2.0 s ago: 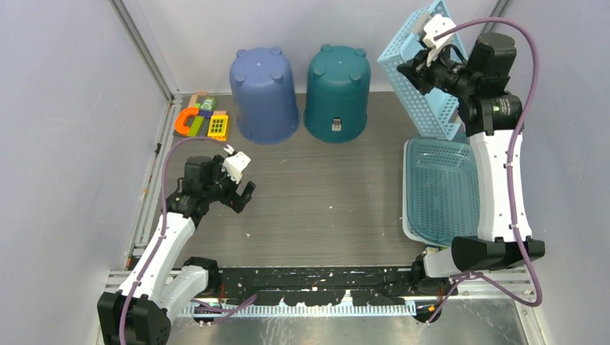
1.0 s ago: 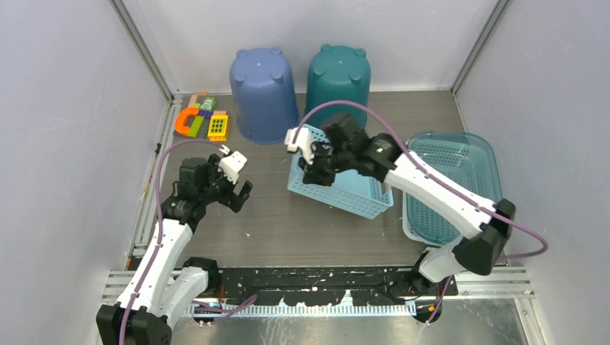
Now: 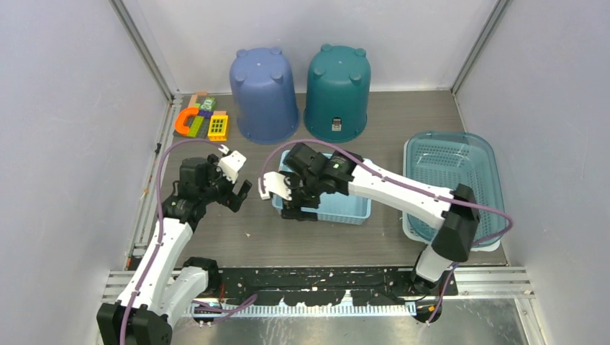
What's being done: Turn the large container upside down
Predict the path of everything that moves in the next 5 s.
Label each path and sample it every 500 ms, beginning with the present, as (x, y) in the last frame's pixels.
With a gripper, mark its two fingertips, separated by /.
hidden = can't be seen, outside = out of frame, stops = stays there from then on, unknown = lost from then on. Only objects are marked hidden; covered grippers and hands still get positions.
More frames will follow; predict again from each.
light blue perforated basket: (322, 187) (322, 187) (322, 187) (322, 187) (322, 187) (320, 189) (313, 195) (304, 205) stops
robot's left gripper: (224, 177)/(246, 194) (242, 170)/(258, 194) (290, 189)/(293, 219) (306, 199)/(306, 222) (310, 207)/(310, 212) (307, 213)/(307, 214) (298, 214)/(298, 215) (289, 222)/(289, 224) (291, 213)/(291, 215) stops
robot's right gripper: (299, 219)/(297, 194) (365, 210)/(364, 182) (377, 200)/(384, 174) (376, 202)/(383, 176) (376, 205)/(380, 176) (377, 208)/(379, 179) (375, 209)/(373, 180) (366, 206)/(362, 179) (360, 207)/(355, 182) (352, 199)/(349, 179) (351, 200)/(349, 187)

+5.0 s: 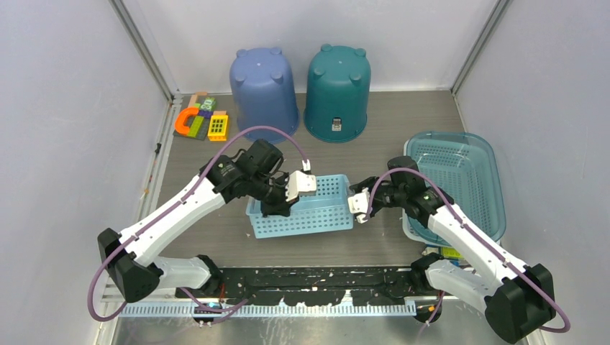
robot's left gripper: (290, 213)/(290, 214) (291, 213)/(291, 214) (291, 212)/(291, 214) (290, 200)/(292, 212) (279, 160)/(289, 190) (248, 141)/(267, 170) (234, 146)/(256, 174) (229, 148)/(252, 174) (234, 155)/(256, 181) stops
robot's right gripper: (351, 200)/(349, 187) (350, 198)/(347, 185) (350, 196)/(348, 191) (349, 197)/(348, 192) (348, 199)/(347, 194) (346, 202)/(345, 197) (345, 205)/(344, 200) (343, 205)/(343, 200) (341, 205)/(340, 200) (340, 203)/(339, 198) (338, 199)/(338, 195)

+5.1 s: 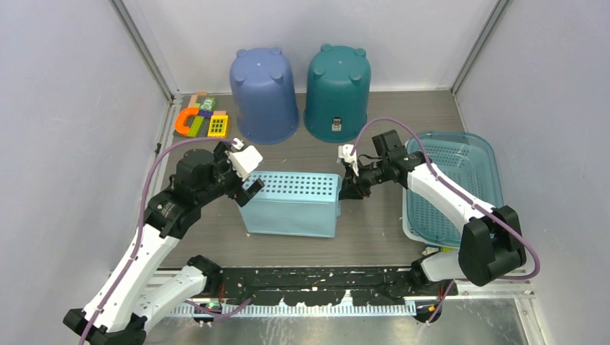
light blue perforated basket: (291, 204) (289, 197) (289, 200) (288, 201) (287, 199) (286, 196) stops
robot's right gripper: (337, 197)/(337, 193) (335, 187)/(335, 184) (335, 189)/(335, 186) (335, 192)/(335, 189) (333, 191)/(334, 189) (331, 190)/(332, 187) (330, 192)/(331, 191) stops

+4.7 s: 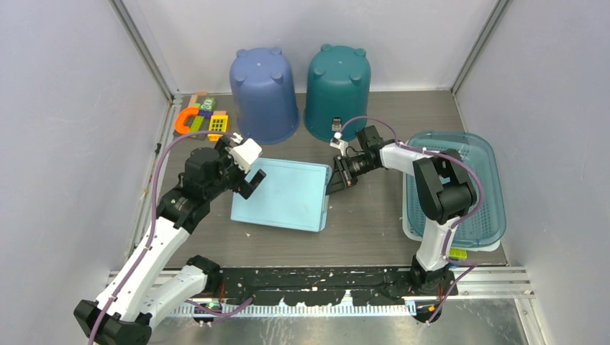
robot's left gripper: (236, 154)/(259, 176) (235, 154)/(258, 176) (235, 154)/(258, 176) (235, 154)/(258, 176) (235, 155)/(258, 176) (235, 155)/(259, 176) (235, 155)/(259, 176) (236, 155)/(259, 176) (242, 163)/(261, 187) (234, 179)/(250, 204) (228, 181)/(244, 204)
robot's right gripper: (326, 193)/(327, 192) (326, 193)/(328, 193) (327, 193)/(329, 193) (328, 191)/(329, 192) (329, 192)/(331, 192) (329, 191)/(332, 192) (330, 190)/(333, 191) (331, 190)/(335, 191) (336, 180)/(340, 179) (333, 160)/(341, 154) (315, 167)/(324, 159)

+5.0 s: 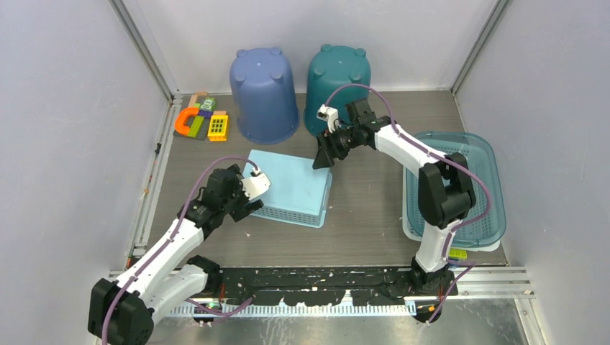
light blue perforated basket: (289, 189) (287, 189) (281, 195) (271, 200) (265, 202) (265, 202) (264, 203) (257, 201) (239, 202) (225, 199) (216, 197)
robot's left gripper: (228, 180)/(244, 203) (225, 174)/(243, 196) (219, 172)/(238, 192) (209, 167)/(230, 187) (227, 158)/(248, 180) (270, 163)/(285, 187) (278, 172)/(296, 194) (271, 175)/(289, 195) (253, 179)/(272, 199) (238, 176)/(257, 196) (229, 175)/(247, 195)
robot's right gripper: (314, 167)/(323, 159) (314, 173)/(322, 165) (312, 208)/(316, 200) (305, 218)/(308, 210) (305, 214)/(305, 203) (354, 211)/(353, 193) (354, 213)/(352, 195) stops

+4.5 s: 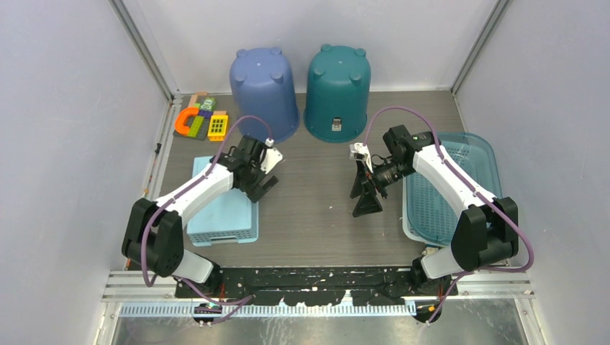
light blue perforated basket: (224, 199) (215, 197) (206, 194) (197, 192) (193, 190) stops
robot's left gripper: (237, 176)/(256, 196) (229, 175)/(246, 196) (219, 174)/(237, 194) (208, 169)/(227, 188) (203, 168)/(222, 186) (200, 167)/(219, 186) (201, 160)/(221, 178) (204, 150)/(228, 169) (218, 162)/(240, 181) (222, 170)/(244, 188) (222, 171)/(244, 188)
robot's right gripper: (353, 214)/(350, 196) (354, 217)/(349, 197) (354, 216)/(349, 197) (354, 216)/(349, 197) (354, 216)/(349, 197) (354, 216)/(349, 197) (354, 216)/(349, 198) (353, 211)/(351, 191) (373, 179)/(394, 159) (398, 179)/(425, 171) (399, 184)/(419, 181)

